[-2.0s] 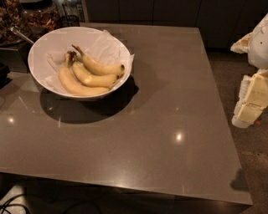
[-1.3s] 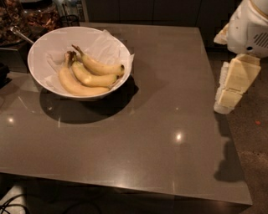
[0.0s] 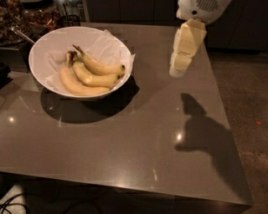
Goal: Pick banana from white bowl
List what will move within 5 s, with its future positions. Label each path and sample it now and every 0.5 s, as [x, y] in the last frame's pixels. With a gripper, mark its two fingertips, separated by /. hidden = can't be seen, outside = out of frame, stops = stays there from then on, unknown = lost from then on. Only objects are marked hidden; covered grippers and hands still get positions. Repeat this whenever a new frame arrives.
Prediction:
robot gripper: [176, 75]/[177, 18] [159, 66]/[162, 12] [140, 61]/[145, 13] [121, 58]/[129, 21] [106, 61]/[114, 30] [101, 62]/[108, 36] [96, 63]/[101, 43] [97, 65]/[102, 49] [98, 69]/[103, 56] [100, 72]/[105, 60] [101, 73]/[106, 61]

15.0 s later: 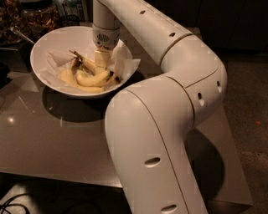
yellow banana: [96, 69] [96, 69] [97, 69] [96, 68] [95, 66] [93, 62] [90, 59] [87, 58] [85, 57] [84, 57] [87, 61]
robot gripper: [100, 76]/[104, 66] [100, 77]/[104, 67] [100, 77]/[105, 67] [100, 76]/[105, 67] [97, 72]/[102, 64] [94, 68]/[98, 60] [90, 64]/[95, 57] [88, 63]/[92, 56] [85, 61]/[90, 54] [84, 61]/[89, 55] [86, 65]/[91, 58]

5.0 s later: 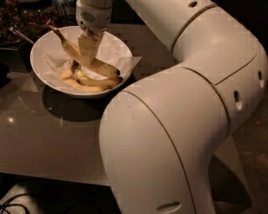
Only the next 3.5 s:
yellow banana: [87, 61] [82, 61] [82, 65] [80, 68] [80, 68] [72, 67] [64, 66] [65, 67]
robot gripper: [86, 65]/[91, 58] [81, 65]/[87, 57] [80, 69]/[86, 61] [78, 71]/[85, 64] [77, 71]/[85, 64] [70, 72]/[78, 63] [62, 73]/[72, 63] [63, 73]/[73, 63]

